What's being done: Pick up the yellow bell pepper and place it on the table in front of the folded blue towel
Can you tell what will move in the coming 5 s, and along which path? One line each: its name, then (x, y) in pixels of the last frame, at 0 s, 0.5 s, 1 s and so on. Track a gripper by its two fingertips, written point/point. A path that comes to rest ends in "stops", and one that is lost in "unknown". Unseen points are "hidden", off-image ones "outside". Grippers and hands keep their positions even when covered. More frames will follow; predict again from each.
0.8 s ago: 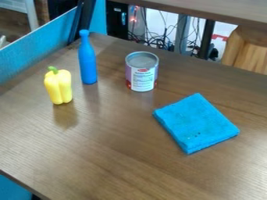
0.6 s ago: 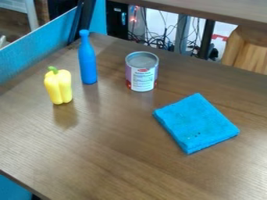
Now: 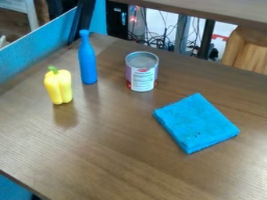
yellow bell pepper: (58, 86) (58, 86) (58, 86) (58, 86) (58, 86) (59, 85) (58, 85) (67, 85) (83, 83) (106, 83) (152, 91)
black robot gripper: outside (35, 24)/(62, 28) (30, 51)/(54, 57) (38, 67)/(61, 74) (41, 69)/(64, 77) (45, 74)/(69, 81) (46, 79)/(68, 85) (55, 79)/(77, 83) (70, 78)/(92, 78) (91, 77)/(113, 75) (137, 85)/(161, 82)

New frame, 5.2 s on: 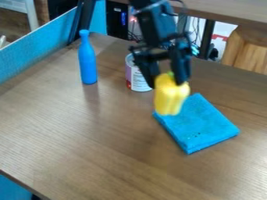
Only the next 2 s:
yellow bell pepper: (171, 94) (200, 141) (205, 168) (203, 169) (200, 171)
black robot gripper: (156, 88)/(180, 85) (183, 132)/(213, 134) (189, 158)/(218, 163) (180, 148)/(211, 154) (171, 138)/(203, 145)

